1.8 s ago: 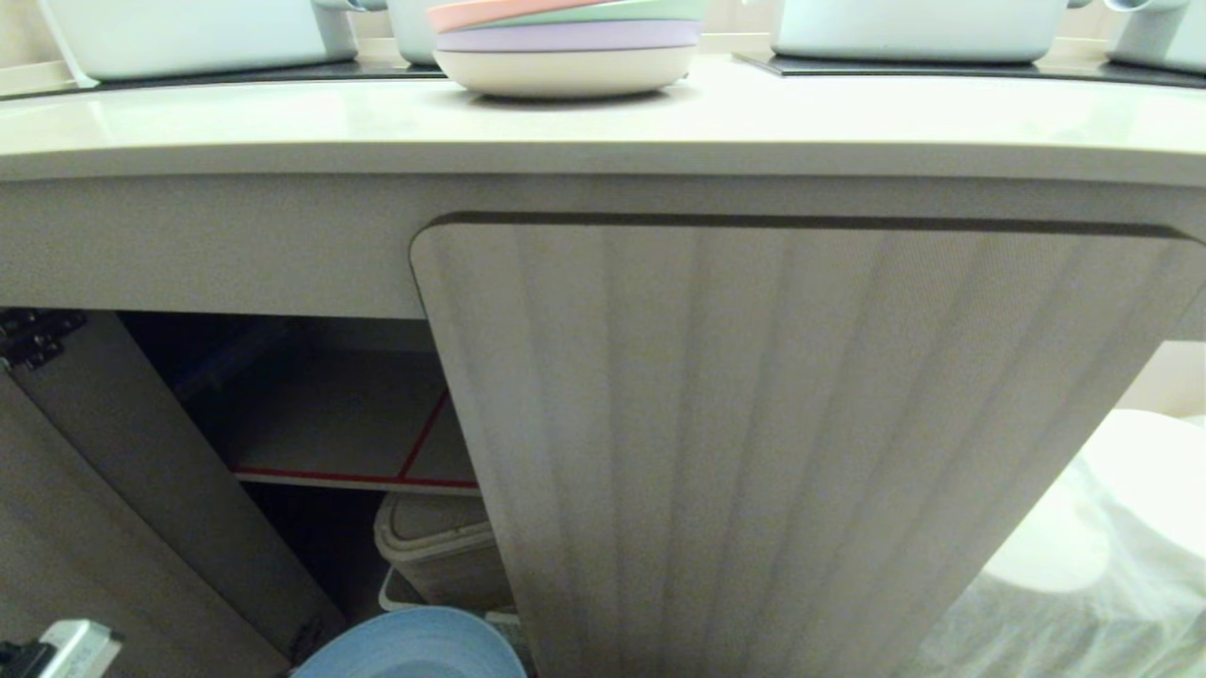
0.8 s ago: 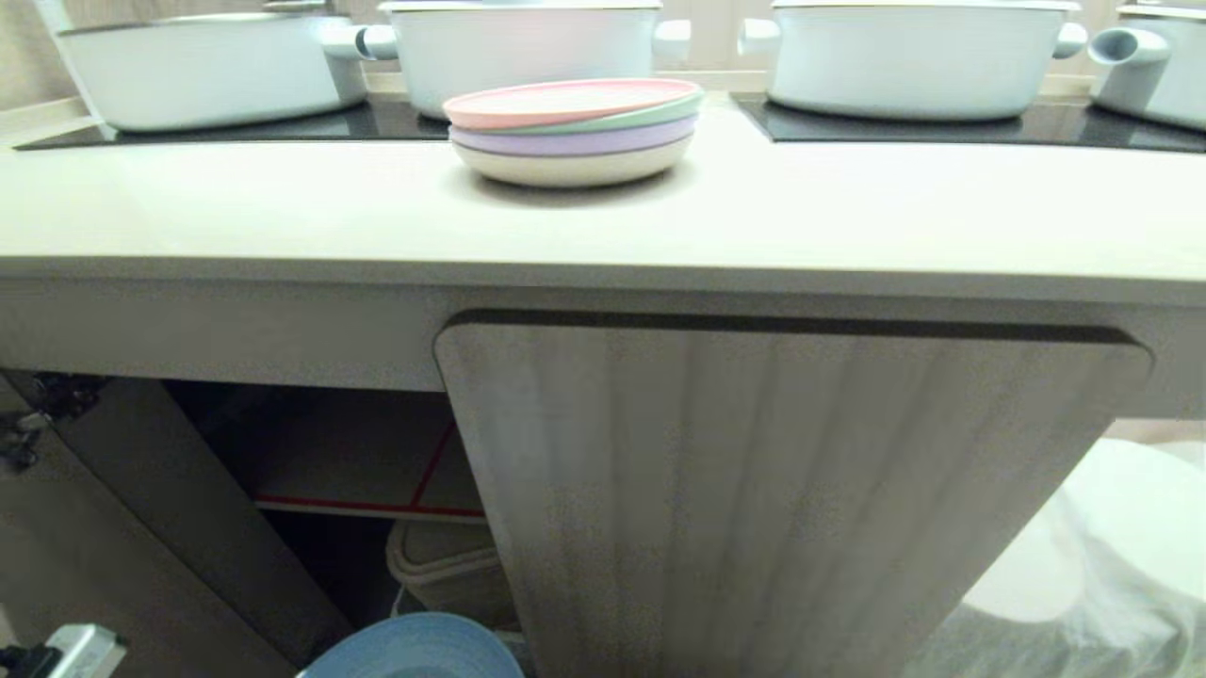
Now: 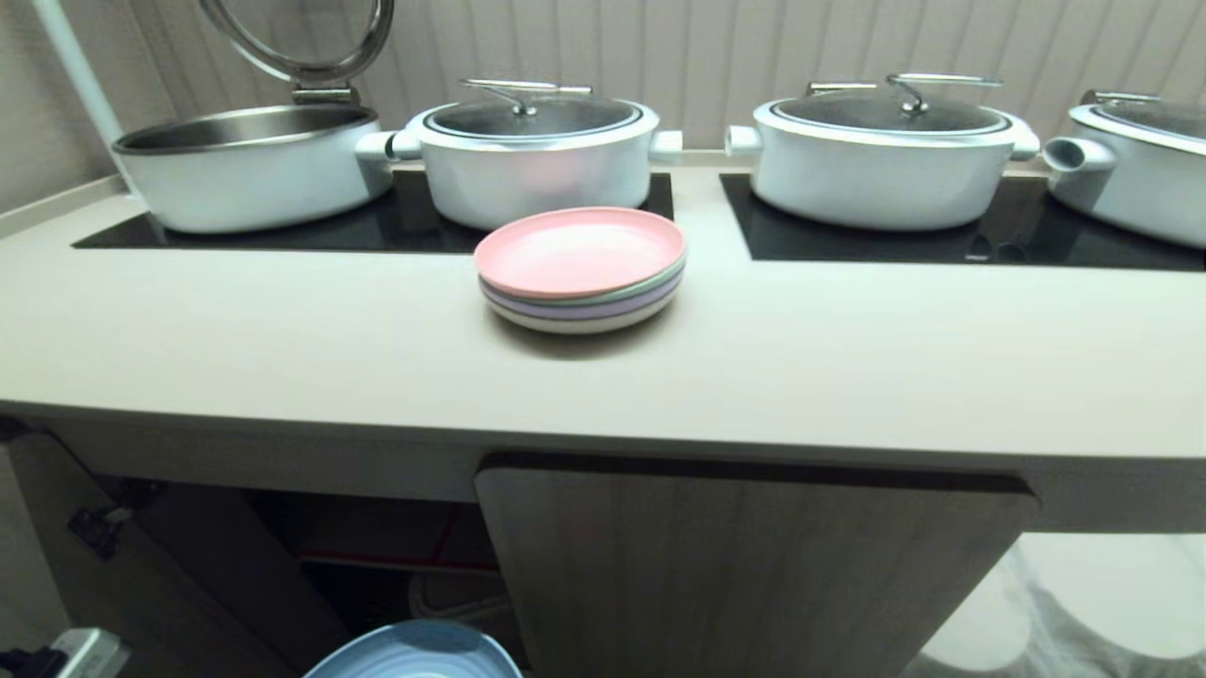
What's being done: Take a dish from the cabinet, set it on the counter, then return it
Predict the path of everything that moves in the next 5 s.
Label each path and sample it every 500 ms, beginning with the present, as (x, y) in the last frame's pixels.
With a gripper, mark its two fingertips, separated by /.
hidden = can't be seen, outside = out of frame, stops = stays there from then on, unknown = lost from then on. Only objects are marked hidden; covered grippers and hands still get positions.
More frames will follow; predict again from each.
blue plate: (413, 657) (413, 657) (413, 657) (413, 657) (413, 657) (409, 650) (389, 613) (365, 559) (341, 509) (349, 480) (361, 470)
robot's left gripper: outside outside outside outside outside outside (249, 650)/(252, 650) (249, 563)/(252, 561) (201, 516)/(205, 514) (225, 476)/(229, 475) (259, 480)/(262, 478)

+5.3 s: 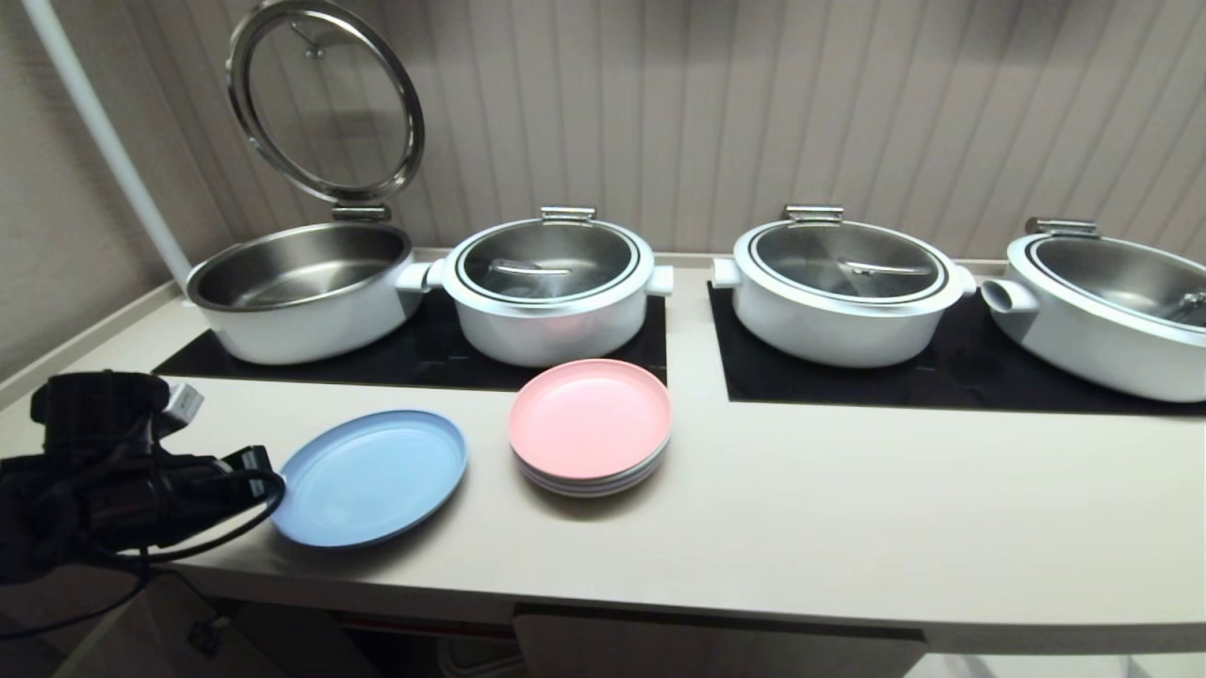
robot's left gripper: (269, 489)/(272, 488) (282, 478)/(285, 477) (293, 478)/(295, 477) (291, 480)/(294, 479) (269, 487)/(315, 466) (253, 480)/(326, 448) (240, 473)/(327, 440) (240, 470)/(325, 442) (275, 445)/(281, 443) (254, 422)/(257, 421) (226, 427)/(230, 426)

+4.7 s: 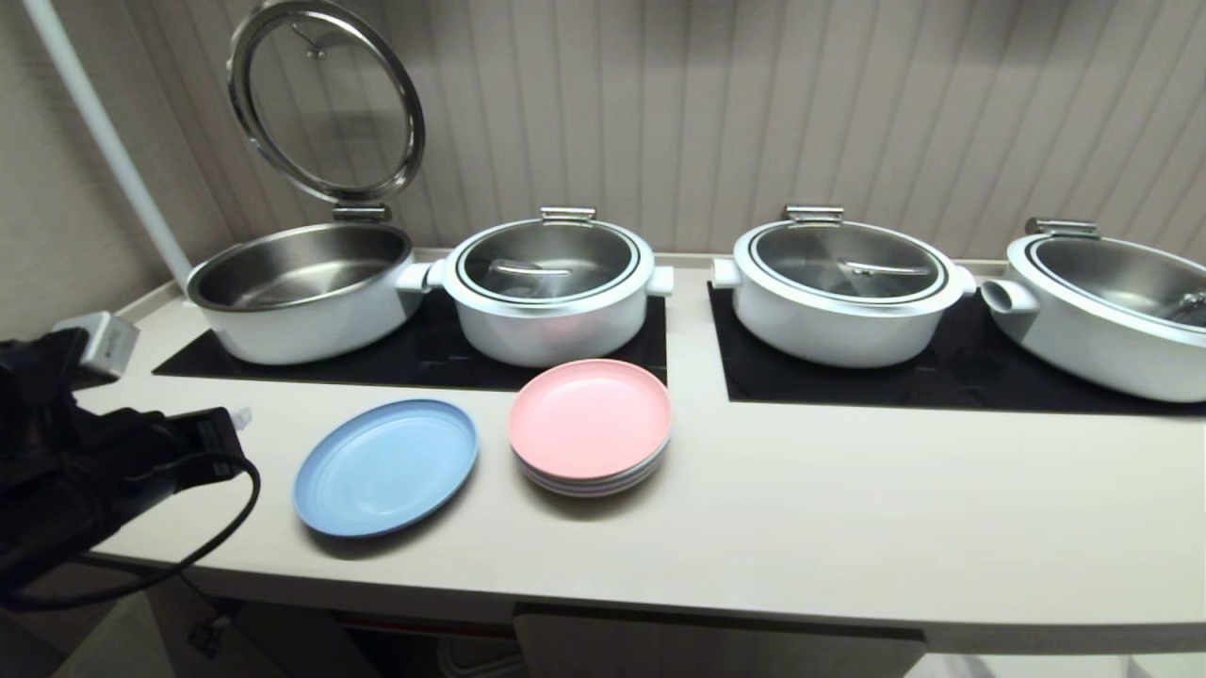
robot's left gripper: (232, 420)/(235, 419) (218, 437)/(222, 437) (178, 428)/(182, 427) (141, 471)/(146, 471) (102, 598)/(107, 599) outside outside outside outside outside outside

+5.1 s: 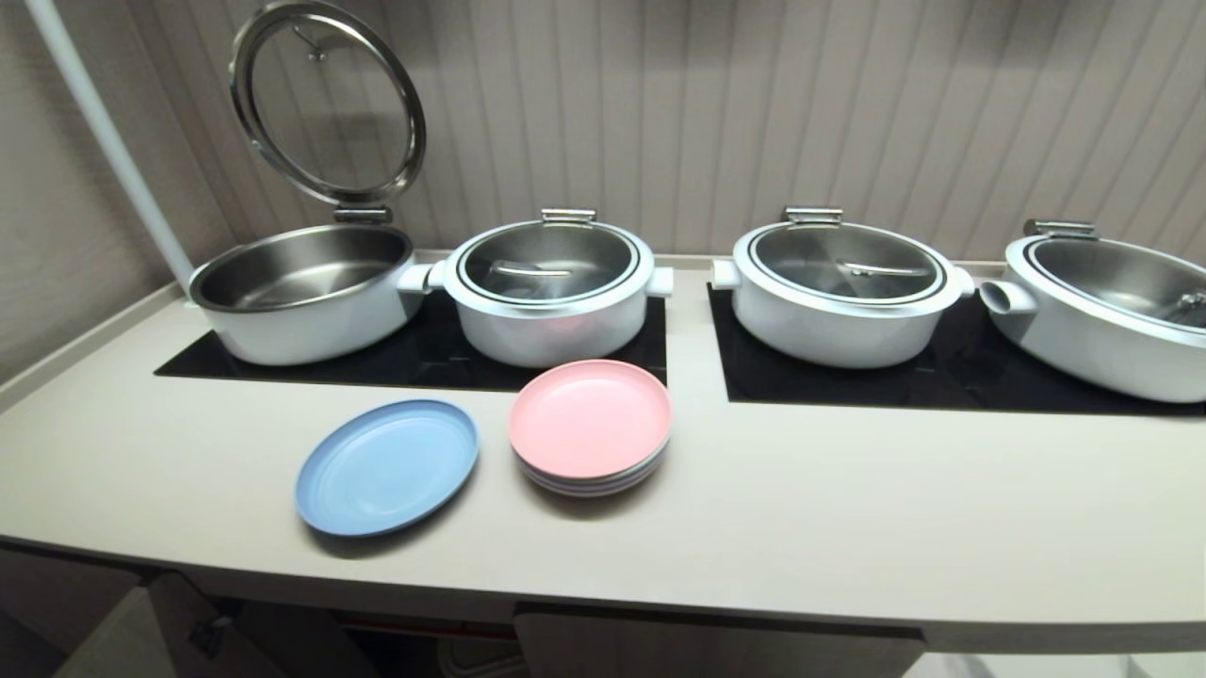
robot's left gripper: outside outside (19, 607)/(23, 610) (152, 546)/(156, 547) (226, 531)/(230, 532) (223, 503)/(227, 503) (231, 511)/(234, 510) (232, 516)/(235, 516) (223, 519)/(250, 519) (209, 504)/(287, 505) (226, 481)/(314, 487)

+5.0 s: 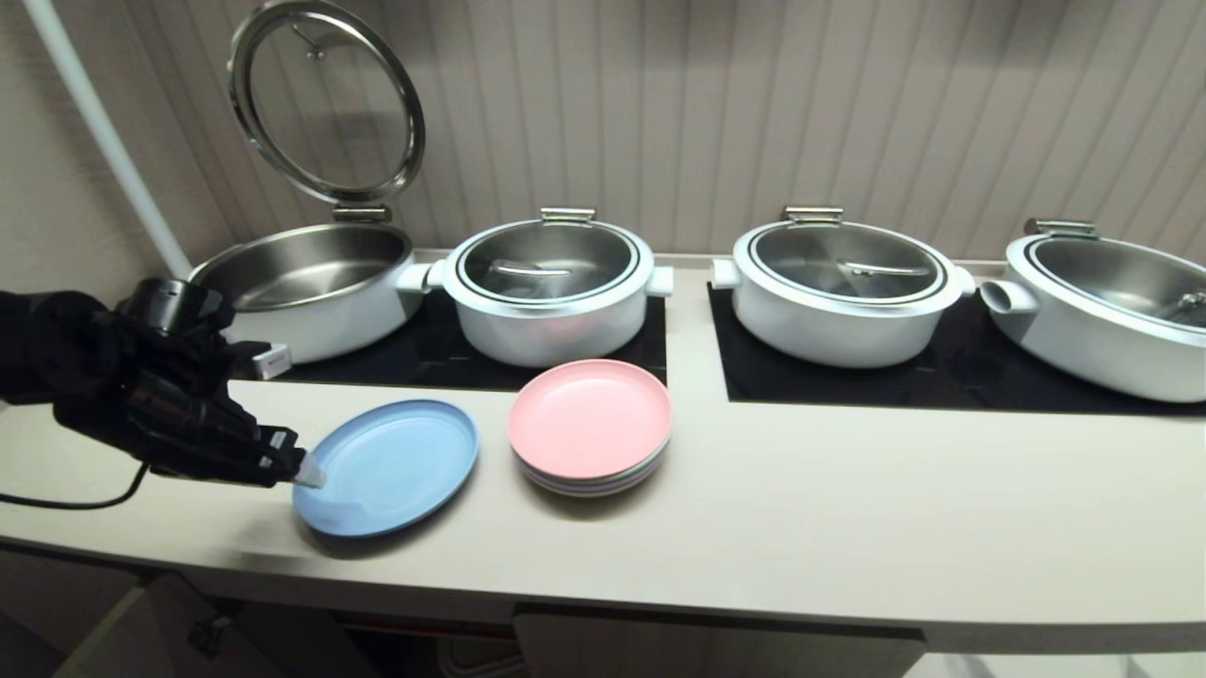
blue plate: (386, 469) (386, 469) (386, 469) (387, 467) (387, 465) (388, 462) (388, 467) (388, 473) (388, 478) (387, 492) (374, 516)
robot's left gripper: (226, 481)/(314, 487) (245, 486)/(334, 492) (252, 490)/(341, 497) (258, 485)/(346, 492) (262, 479)/(350, 485) (267, 478)/(347, 484) (300, 472)/(315, 473) (304, 471)/(310, 472) (299, 474)/(305, 474) (292, 485)/(297, 485) (266, 515)/(272, 514)

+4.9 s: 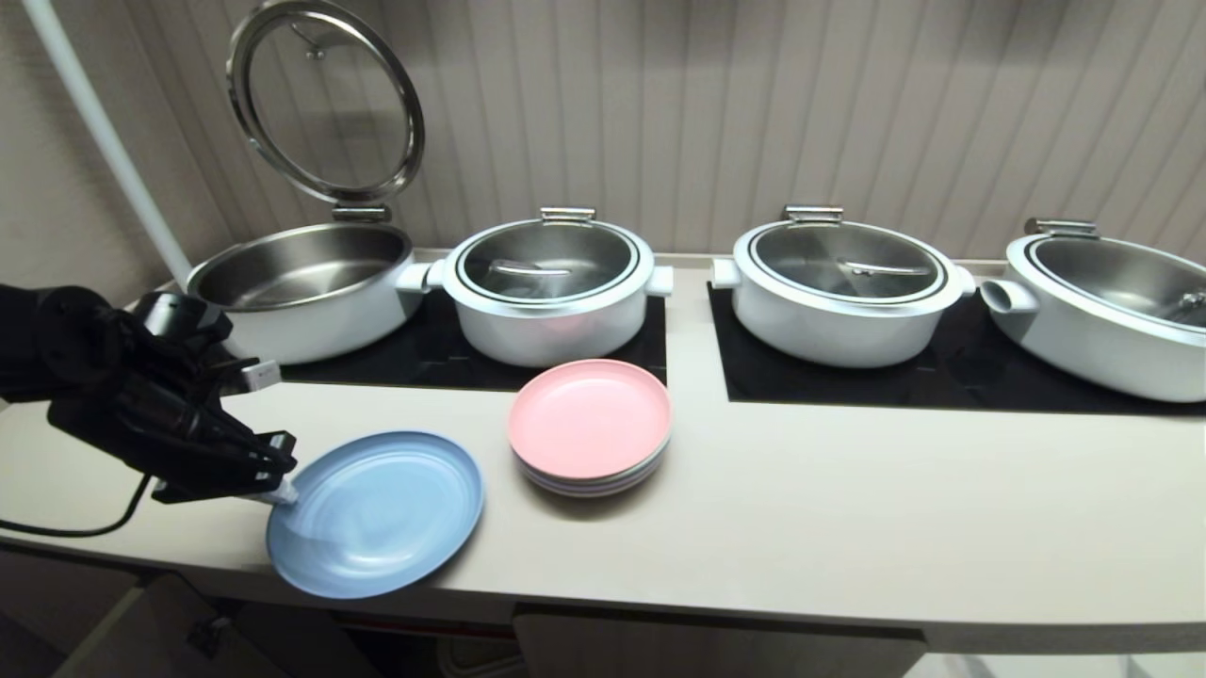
blue plate: (375, 514) (372, 522) (370, 525) (354, 536) (336, 568) (324, 596) (313, 622) (326, 644) (338, 656) stops
robot's left gripper: (274, 507)/(279, 506) (265, 518)/(270, 517) (263, 522)/(268, 521) (236, 540)/(241, 538) (208, 566)/(214, 564) (179, 594)/(185, 593) (129, 662)/(135, 661) outside outside outside outside

